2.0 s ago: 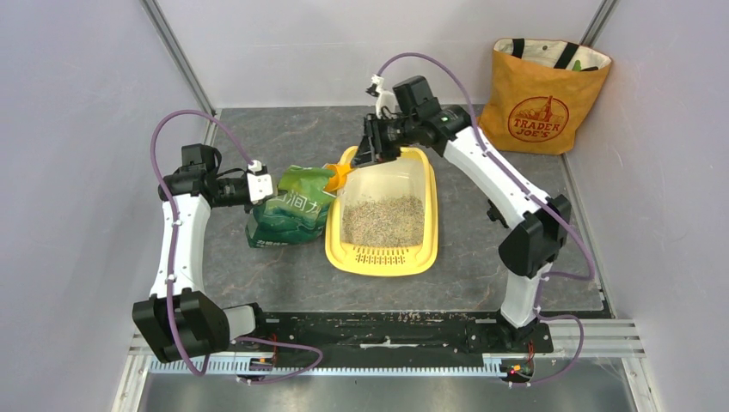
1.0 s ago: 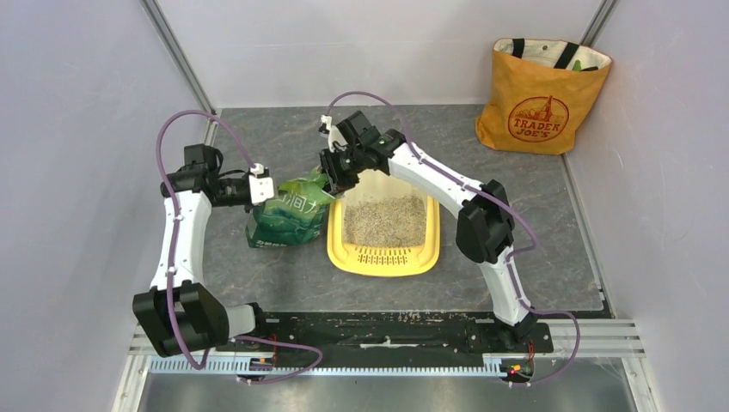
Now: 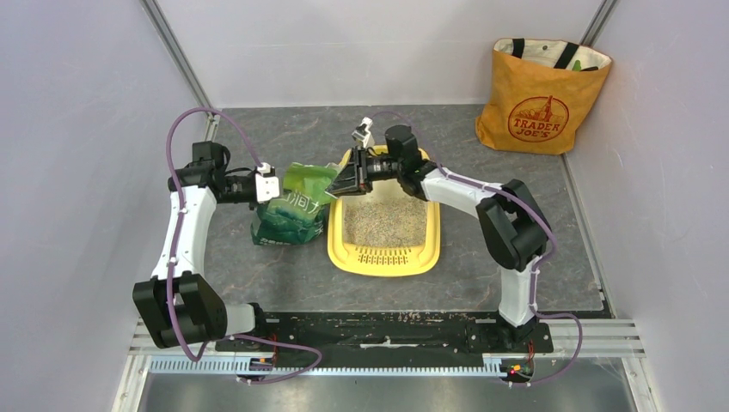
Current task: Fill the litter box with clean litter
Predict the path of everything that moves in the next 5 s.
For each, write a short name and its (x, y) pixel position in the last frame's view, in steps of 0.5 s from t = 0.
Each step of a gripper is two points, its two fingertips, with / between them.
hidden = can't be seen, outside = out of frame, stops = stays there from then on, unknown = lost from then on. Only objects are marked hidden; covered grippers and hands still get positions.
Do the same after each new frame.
orange scoop: (314, 195) (335, 186) (354, 181) (371, 174) (392, 176) (409, 180) (401, 165) (372, 167) (339, 180) (325, 190) (318, 195)
robot's right gripper: (327, 191)/(330, 194) (353, 183)/(355, 186) (372, 180)/(374, 183) (396, 170)/(397, 174) (425, 183)/(427, 187) (421, 181)/(428, 180) (414, 167)/(420, 163) (390, 162)/(396, 161) (349, 171)/(355, 171) (327, 191)/(333, 190) (318, 202)/(323, 201)

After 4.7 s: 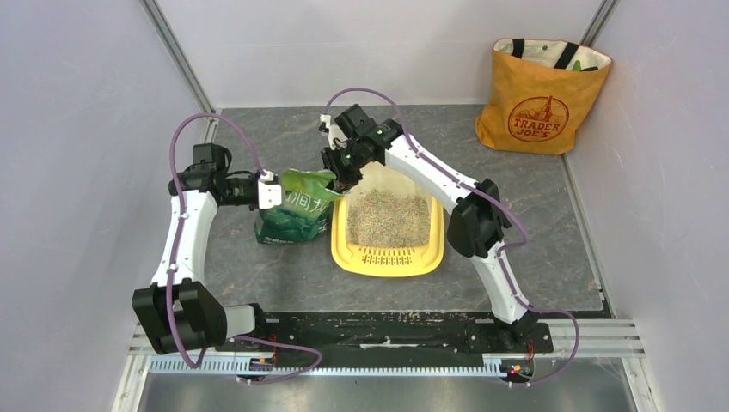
orange scoop: (319, 195) (317, 195) (329, 190) (341, 185) (357, 181) (375, 174) (396, 177) (410, 181) (401, 154) (372, 166) (341, 185)
robot's right gripper: (324, 197)/(330, 196) (312, 200)/(316, 200) (324, 190)/(327, 192) (356, 186)/(359, 188) (375, 183)/(377, 187) (399, 177)/(400, 181) (426, 189)/(429, 192) (422, 185)/(429, 182) (415, 159)/(421, 154) (393, 164)/(398, 161) (353, 175)/(359, 175)

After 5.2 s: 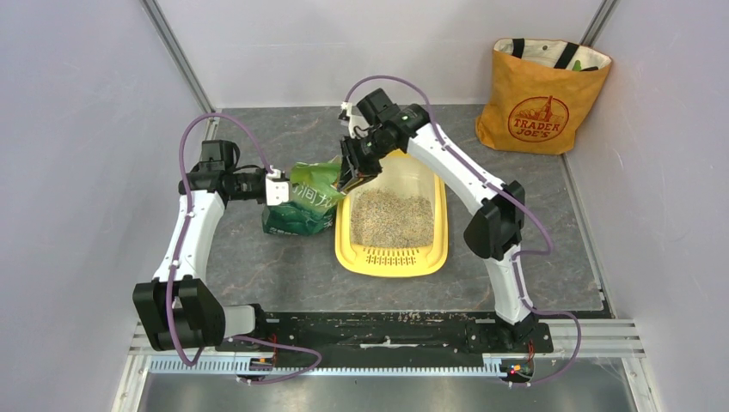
orange scoop: (329, 191) (320, 195) (316, 195) (331, 186) (349, 178) (368, 177) (388, 178) (410, 180) (397, 159) (375, 164) (356, 177)
robot's right gripper: (340, 188)/(347, 188) (329, 194)/(335, 194) (322, 193)/(326, 194) (340, 183)/(343, 185) (365, 178)/(368, 181) (390, 177)/(392, 179) (416, 178)/(418, 181) (432, 185)/(438, 185) (419, 161)/(425, 159) (392, 164)/(397, 164) (369, 174)/(374, 174)

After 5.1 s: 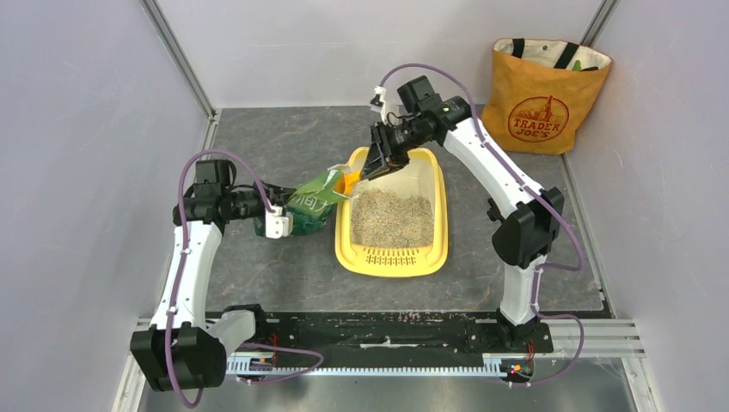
orange scoop: (352, 180) (340, 192) (332, 199) (326, 201) (325, 198) (332, 187) (348, 180) (358, 178) (368, 172) (386, 175) (413, 184)
robot's right gripper: (362, 176)/(368, 177) (345, 188)/(351, 190) (333, 199)/(339, 199) (322, 208)/(327, 208) (318, 202)/(322, 204) (340, 186)/(343, 188) (363, 181)/(366, 184) (376, 180)/(378, 183) (390, 176)/(392, 179) (412, 181)/(413, 184) (438, 191)/(441, 192)

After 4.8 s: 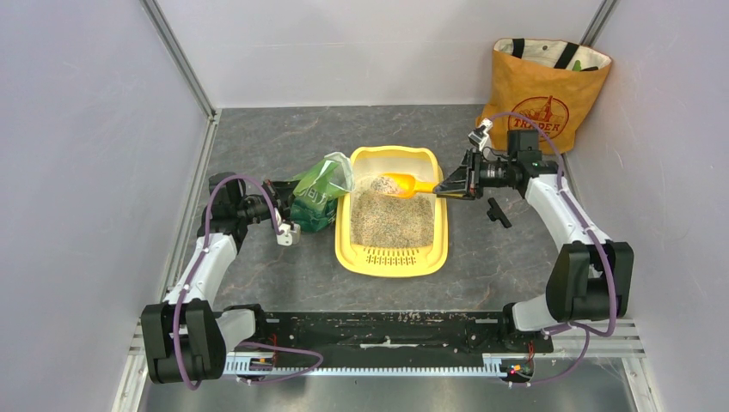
green litter bag: (317, 195) (317, 195) (317, 195) (317, 195) (317, 194) (316, 193) (315, 192) (315, 193) (312, 195) (308, 198) (299, 202)
orange scoop: (411, 186) (417, 180) (431, 168) (474, 140) (476, 164) (468, 185) (470, 200) stops
robot's left gripper: (303, 183)/(303, 183) (303, 184)/(303, 184) (302, 185)/(302, 185) (301, 185)/(301, 185) (300, 184)/(300, 184) (300, 184)/(300, 184) (299, 184)/(299, 184) (297, 188)/(297, 188) (297, 191)/(297, 191) (287, 157)/(297, 178) (299, 169)/(299, 169)
robot's right gripper: (434, 190)/(436, 193) (437, 190)/(444, 188) (434, 184)/(440, 179) (483, 150)/(491, 151) (473, 183)/(480, 185) (462, 191)/(477, 199) (449, 156)/(470, 158) (355, 149)/(370, 140) (344, 171)/(346, 169) (338, 168)/(338, 168) (342, 165)/(342, 165)

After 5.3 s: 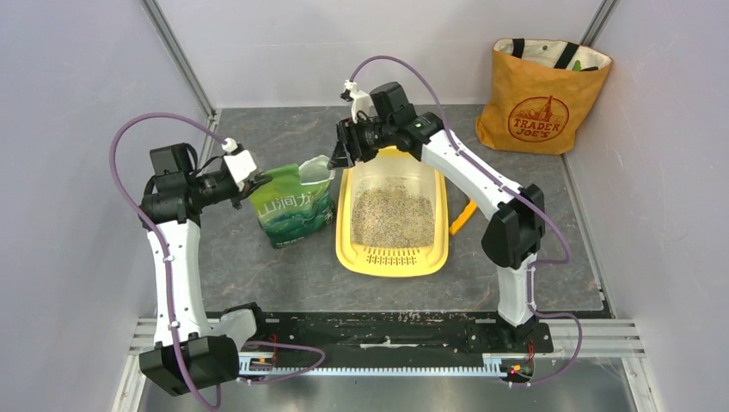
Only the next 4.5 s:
green litter bag: (293, 204) (291, 210) (289, 209) (285, 206) (285, 203) (286, 202) (287, 205) (285, 203) (280, 203) (272, 205)
robot's left gripper: (271, 176)/(271, 176) (271, 182)/(271, 182) (271, 184)/(271, 184) (257, 169)/(257, 169) (247, 165)/(256, 174) (240, 174)/(255, 181) (246, 167)/(268, 196) (229, 175)/(249, 192) (259, 194)/(259, 194) (247, 194)/(247, 194)
robot's right gripper: (330, 165)/(343, 159) (347, 185)/(346, 156) (320, 199)/(315, 174) (314, 185)/(314, 185) (317, 186)/(317, 186) (316, 186)/(316, 186) (317, 190)/(317, 190) (314, 183)/(314, 183) (305, 185)/(305, 185) (319, 196)/(323, 179)

